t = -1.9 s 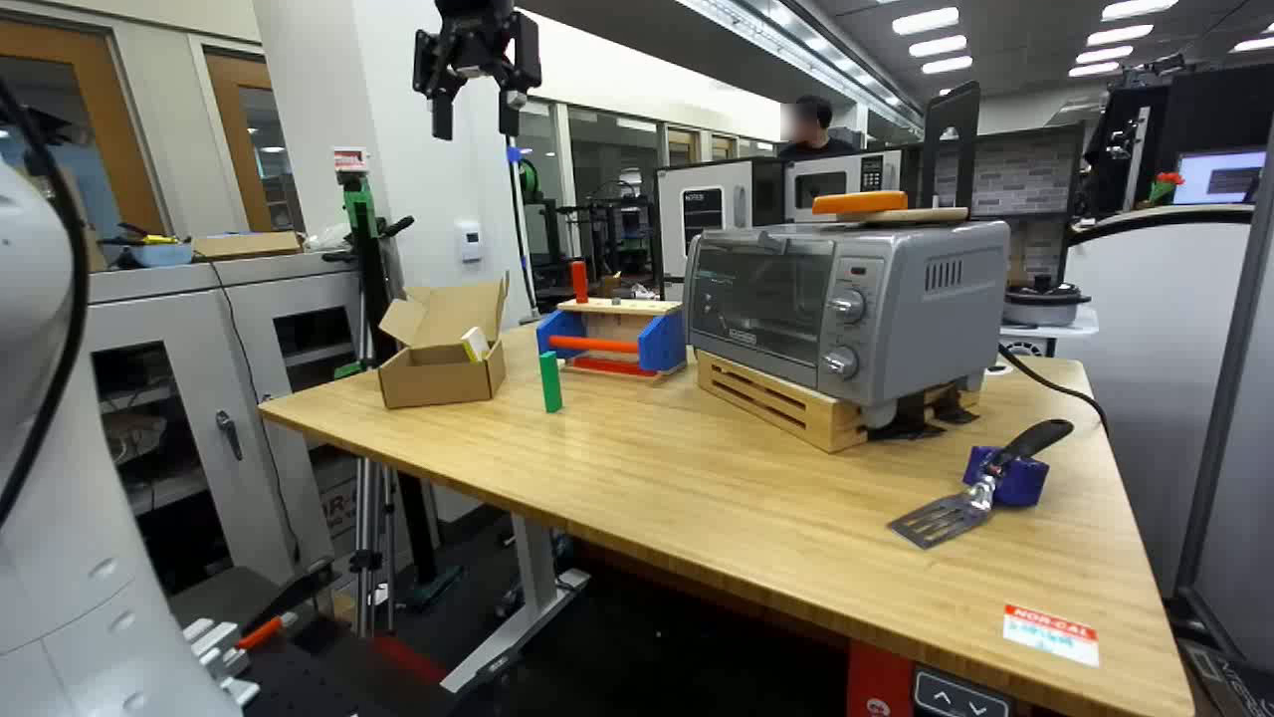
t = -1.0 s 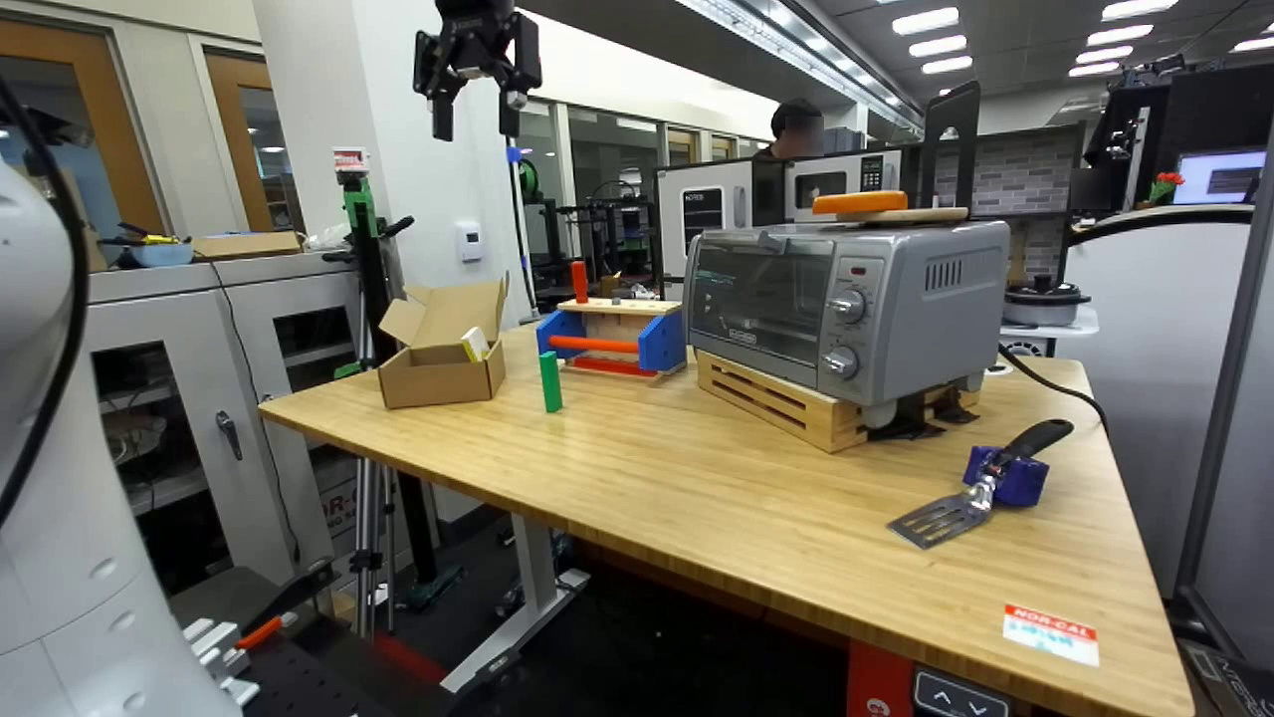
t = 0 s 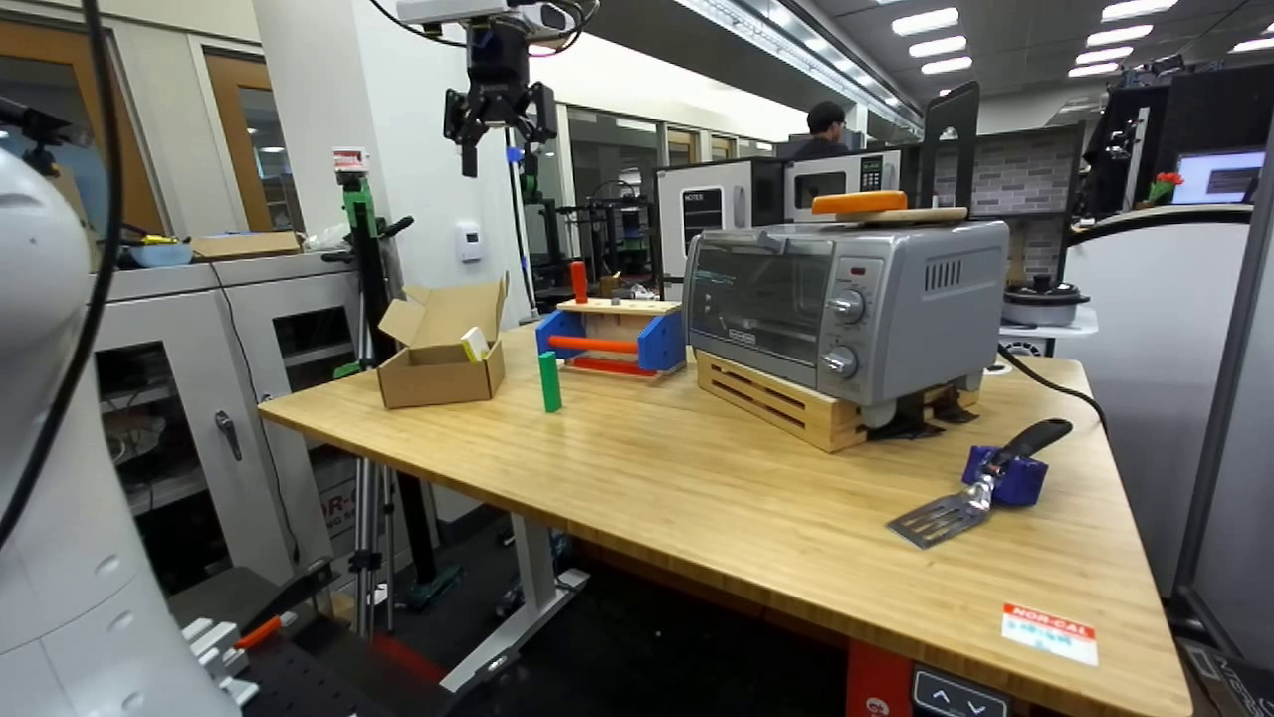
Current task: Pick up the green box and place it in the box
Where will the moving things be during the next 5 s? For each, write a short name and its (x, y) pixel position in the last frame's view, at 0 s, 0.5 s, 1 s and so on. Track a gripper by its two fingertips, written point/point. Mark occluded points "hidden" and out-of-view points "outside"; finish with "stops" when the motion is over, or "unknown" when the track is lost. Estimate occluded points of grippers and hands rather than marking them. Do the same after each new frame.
gripper: (530, 177)/(473, 178) (548, 187)/(496, 183) (560, 178)/(509, 175) (560, 178)/(509, 175) (574, 185)/(523, 186) (580, 195)/(532, 199) (582, 199)/(533, 203) (588, 222)/(540, 225) (583, 250)/(536, 250) (579, 262)/(531, 259) (572, 277)/(523, 272)

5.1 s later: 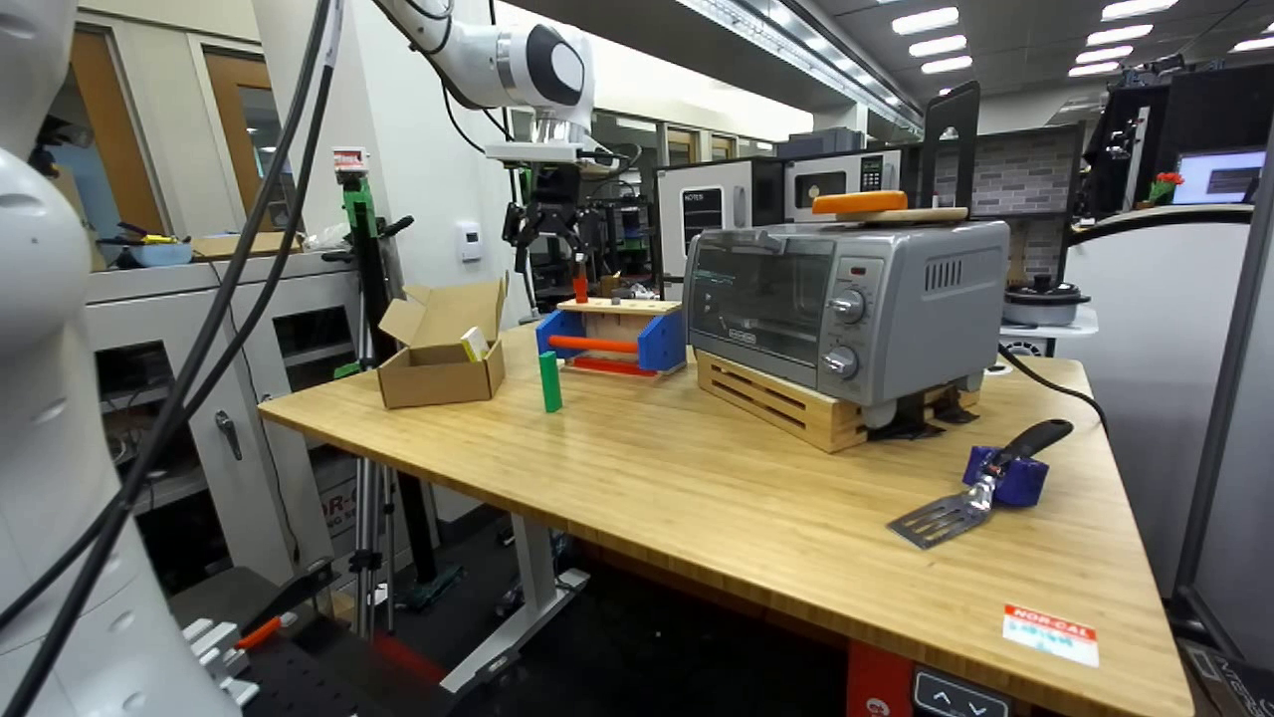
gripper: (572, 279)/(522, 274) (580, 294)/(530, 292) (569, 309)/(519, 308) (558, 320)/(510, 319) (565, 319)/(520, 318) (567, 319)/(522, 317) (569, 325)/(525, 324) (570, 360)/(525, 357) (565, 368)/(519, 364) stops

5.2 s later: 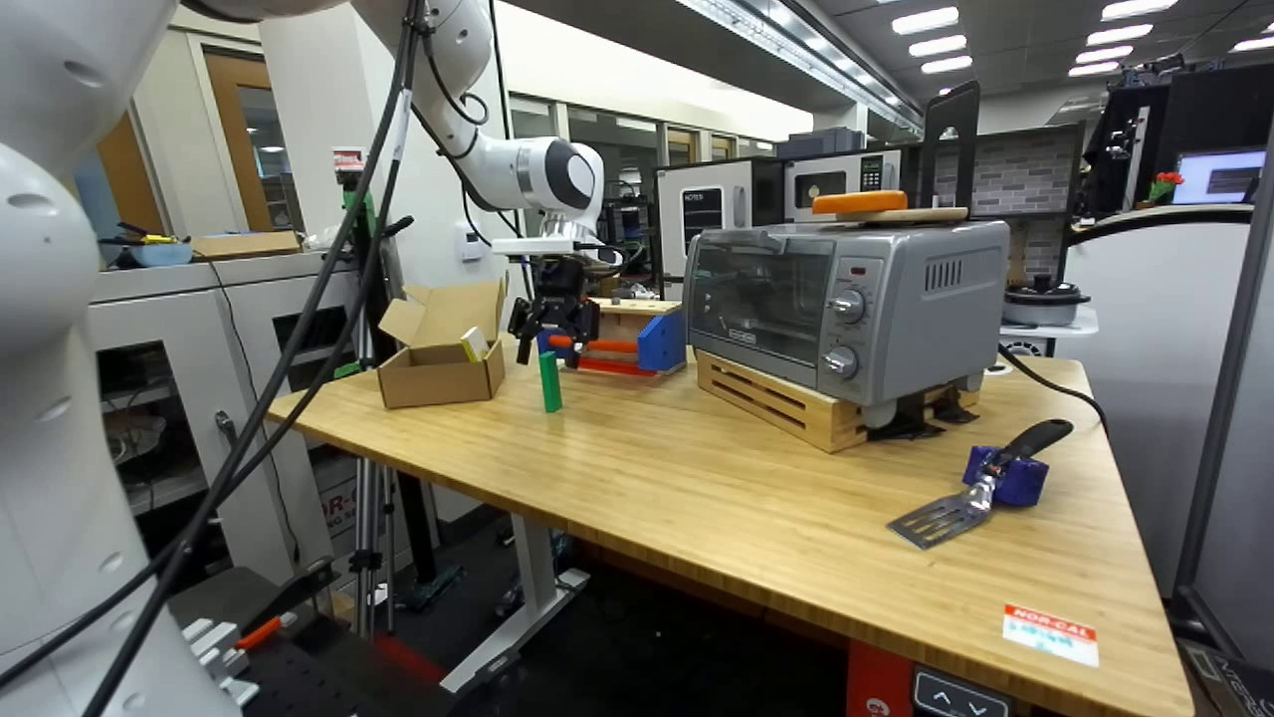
green box: (551, 382) (551, 382) (551, 382) (551, 382) (551, 382) (551, 382) (547, 356) (510, 301) (480, 301) stops
gripper: (570, 369)/(523, 365) (568, 375)/(522, 370) (559, 380)/(528, 377) (553, 382)/(531, 380) (550, 384)/(534, 383) (547, 382)/(537, 381) (544, 360)/(535, 359) (509, 301)/(499, 302) (483, 302)/(472, 302) (468, 310)/(458, 311) (476, 308)/(465, 310)

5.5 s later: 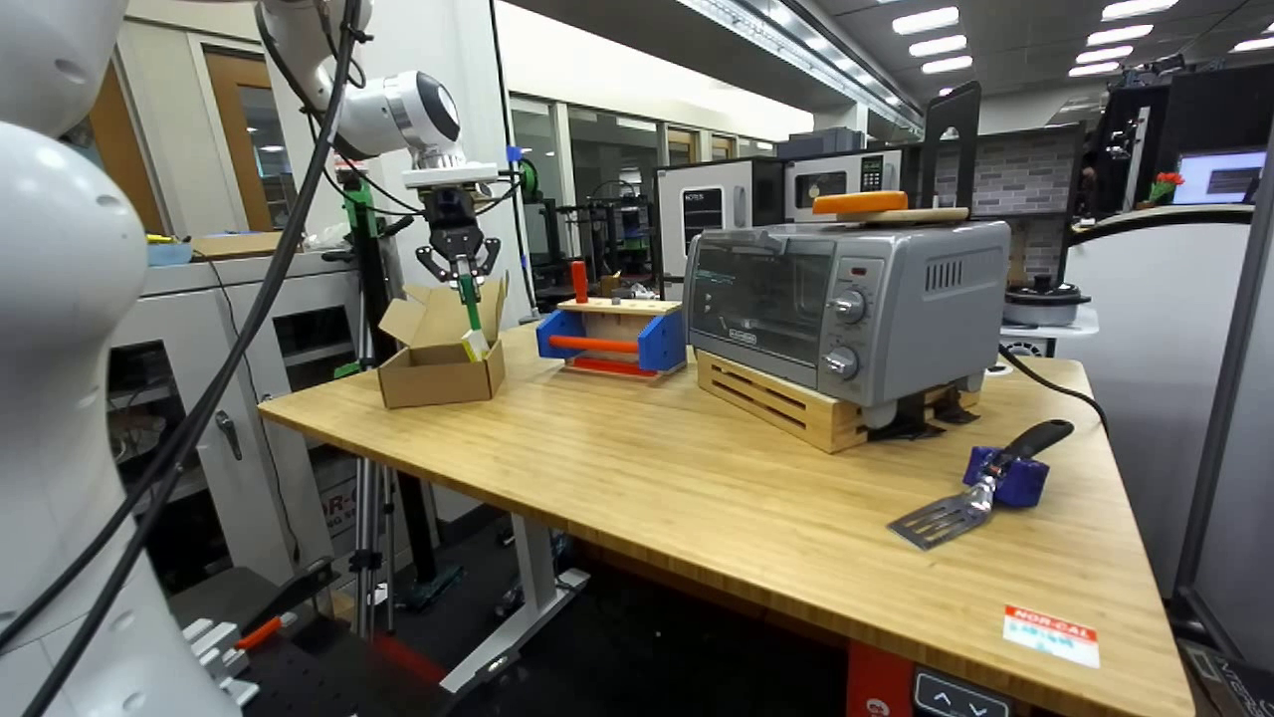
green box: (470, 301) (443, 301) (433, 311) (440, 334) (439, 341) (448, 361) (448, 366) (448, 371) (448, 372) (456, 371) (460, 370)
gripper: (477, 301)/(466, 303) (450, 298)/(440, 300) (445, 305)/(434, 307) (450, 330)/(440, 332) (450, 333)/(440, 334) (457, 357)/(447, 358) (463, 360)/(447, 361) (470, 357)/(439, 358) (470, 357)/(439, 358) (472, 356)/(437, 357) (480, 332)/(429, 334)

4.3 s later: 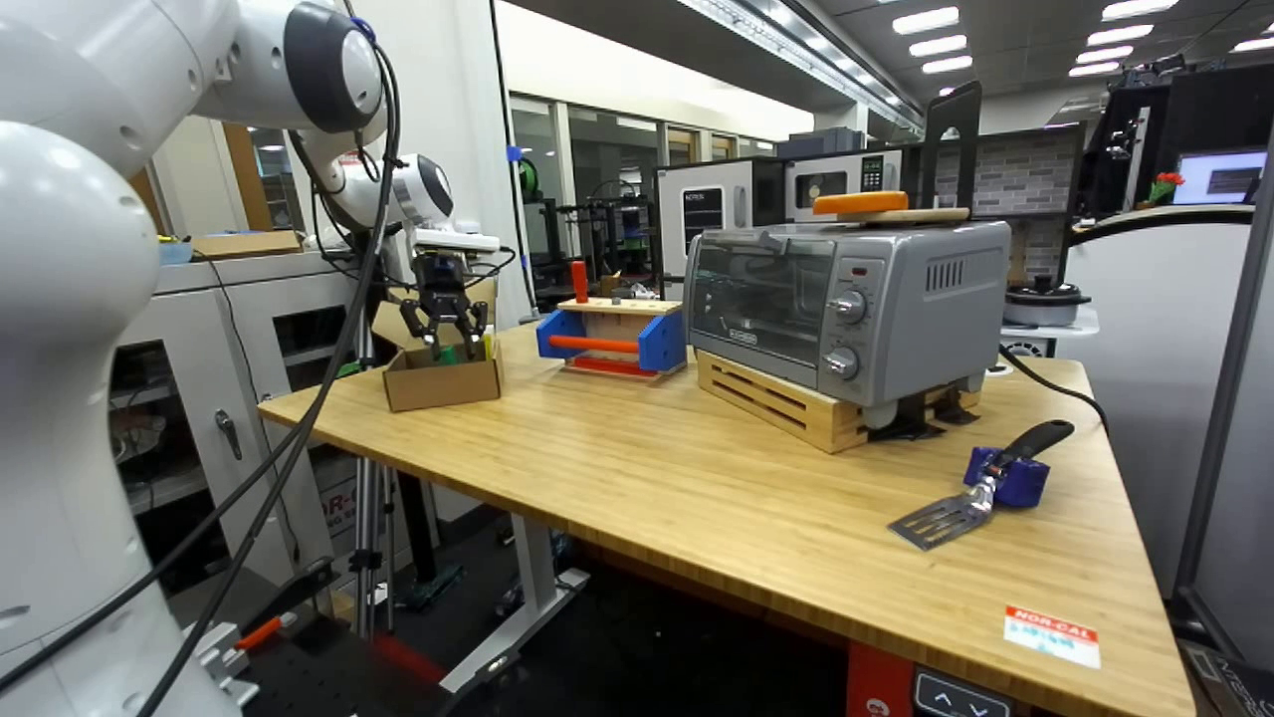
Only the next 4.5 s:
gripper: (470, 357)/(439, 358) (478, 344)/(430, 346) (482, 327)/(432, 330) (513, 291)/(462, 299) (566, 302)/(512, 307) (574, 301)/(523, 297) (572, 327)/(530, 320) (534, 331)/(489, 324) (495, 324)/(448, 317) (494, 325)/(447, 318)

